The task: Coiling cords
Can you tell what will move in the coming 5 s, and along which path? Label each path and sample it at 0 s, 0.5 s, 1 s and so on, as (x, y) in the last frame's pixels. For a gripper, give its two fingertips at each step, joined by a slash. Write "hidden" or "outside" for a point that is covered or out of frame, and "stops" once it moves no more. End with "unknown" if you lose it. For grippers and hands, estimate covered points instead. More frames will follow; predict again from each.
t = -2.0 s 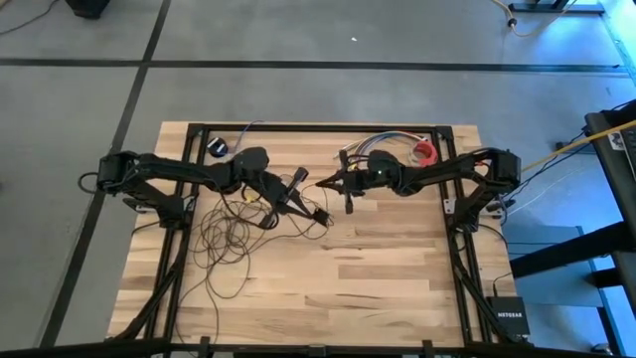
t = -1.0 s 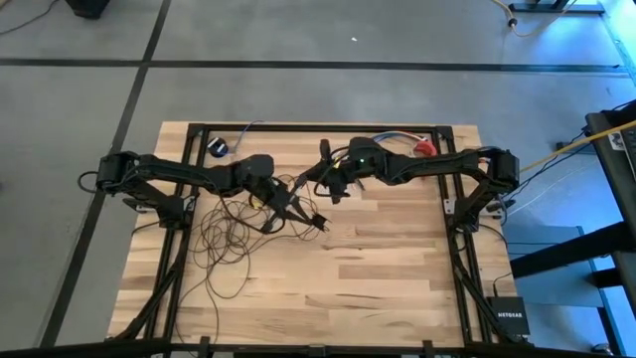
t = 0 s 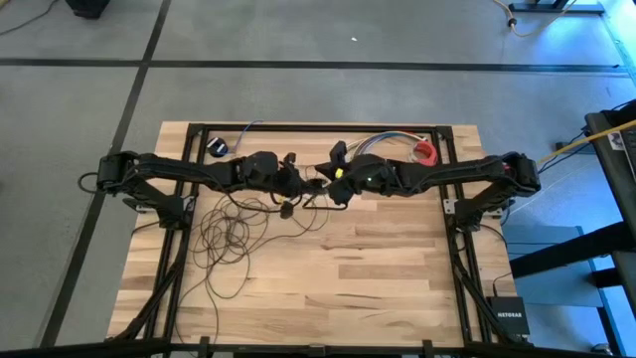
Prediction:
black power adapter: (316, 185) (314, 179) (314, 180) (314, 180) (314, 179) (315, 174) (316, 162) (316, 164) (316, 165) (316, 167) (317, 170)
robot's left gripper: (316, 190)/(316, 190) (314, 185)/(314, 185) (318, 183)/(318, 183) (319, 187)/(319, 187) (318, 187)/(318, 187) (320, 181)/(320, 181) (318, 170)/(318, 170) (319, 172)/(319, 172) (319, 173)/(319, 173) (319, 174)/(319, 174) (320, 180)/(320, 180)
robot's right gripper: (316, 168)/(316, 168) (342, 165)/(342, 165) (331, 176)/(331, 176) (327, 178)/(327, 178) (333, 171)/(333, 163) (335, 181)/(334, 173) (335, 181)/(334, 173) (352, 166)/(353, 157) (344, 172)/(344, 163) (335, 165)/(335, 156) (334, 165)/(333, 156)

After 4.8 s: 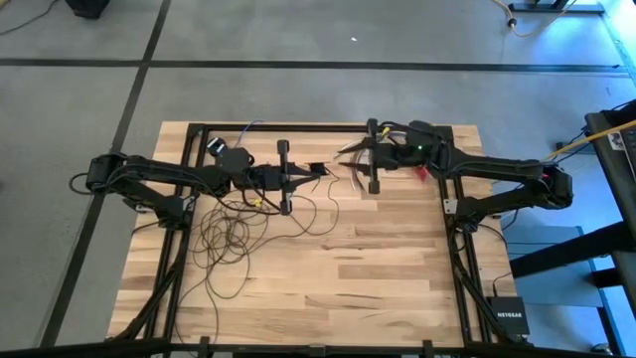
black power adapter: (317, 169) (318, 172) (316, 171) (318, 160) (322, 146) (326, 132) (334, 121) (335, 120) (334, 121) (334, 121) (333, 128)
robot's left gripper: (320, 177)/(320, 177) (321, 180)/(321, 180) (321, 180)/(321, 180) (321, 179)/(321, 179) (320, 174)/(320, 178) (310, 162)/(312, 175) (323, 164)/(325, 175) (342, 160)/(345, 171) (341, 162)/(343, 171) (336, 160)/(337, 161) (316, 136)/(317, 137)
robot's right gripper: (338, 162)/(338, 152) (327, 166)/(326, 156) (323, 166)/(322, 158) (322, 162)/(322, 160) (322, 158)/(322, 157) (338, 128)/(338, 127) (347, 116)/(348, 116) (347, 117)/(347, 116) (346, 118)/(346, 118) (346, 119)/(347, 118) (342, 126)/(342, 125)

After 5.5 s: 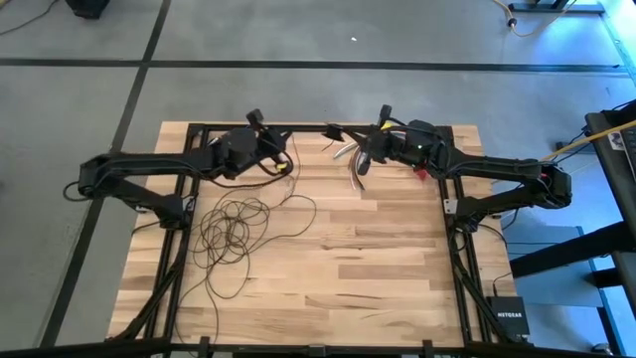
black power adapter: (333, 132) (329, 134) (322, 130) (321, 127) (320, 128) (325, 126) stops
robot's left gripper: (293, 129)/(293, 129) (295, 129)/(295, 129) (316, 145)/(316, 146) (336, 153)/(336, 153) (334, 142)/(334, 143) (327, 138)/(327, 139) (326, 142)/(327, 144) (325, 144)/(325, 146) (320, 147)/(322, 152) (320, 151)/(320, 152) (316, 140)/(316, 140)
robot's right gripper: (343, 129)/(343, 128) (339, 128)/(339, 128) (330, 126)/(330, 125) (329, 125)/(330, 124) (327, 126)/(328, 125) (335, 122)/(335, 122) stops

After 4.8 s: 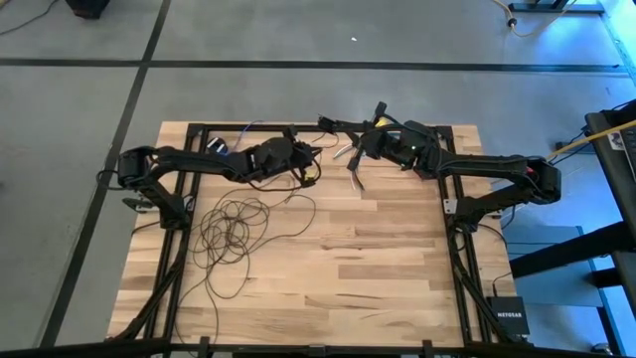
black power adapter: (326, 124) (326, 127) (325, 137) (326, 135) (323, 130) (320, 127) (321, 124) (323, 123) (322, 129) stops
robot's left gripper: (321, 148)/(321, 148) (306, 130)/(306, 130) (294, 117)/(294, 117) (300, 124)/(301, 124) (321, 142)/(321, 143) (335, 147)/(335, 148) (326, 137)/(326, 137) (323, 135)/(323, 135) (303, 111)/(303, 111) (298, 118)/(298, 118) (300, 122)/(305, 133)

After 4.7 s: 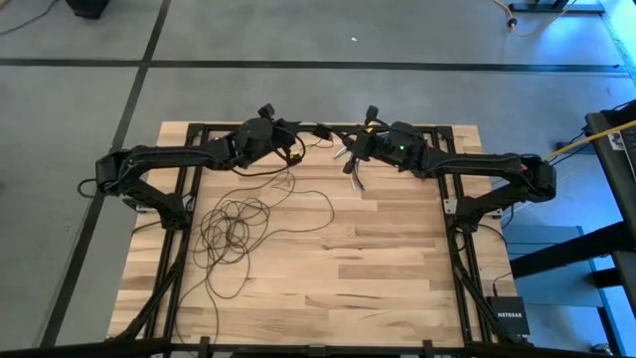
robot's left gripper: (300, 123)/(301, 125) (302, 126)/(306, 137) (293, 117)/(297, 127) (306, 127)/(310, 137) (308, 131)/(312, 140) (299, 130)/(303, 139) (304, 154)/(307, 164) (303, 149)/(306, 158) (307, 157)/(310, 166) (308, 161)/(308, 162) (306, 155)/(307, 159)

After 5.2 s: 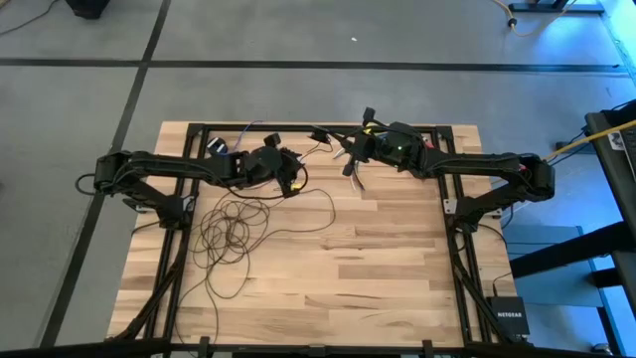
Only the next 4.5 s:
robot's left gripper: (301, 156)/(304, 164) (298, 160)/(301, 168) (301, 161)/(304, 168) (302, 162)/(302, 163) (298, 142)/(298, 143) (283, 127)/(283, 127) (290, 132)/(291, 132) (311, 151)/(311, 151) (329, 156)/(329, 157) (328, 149)/(329, 149)

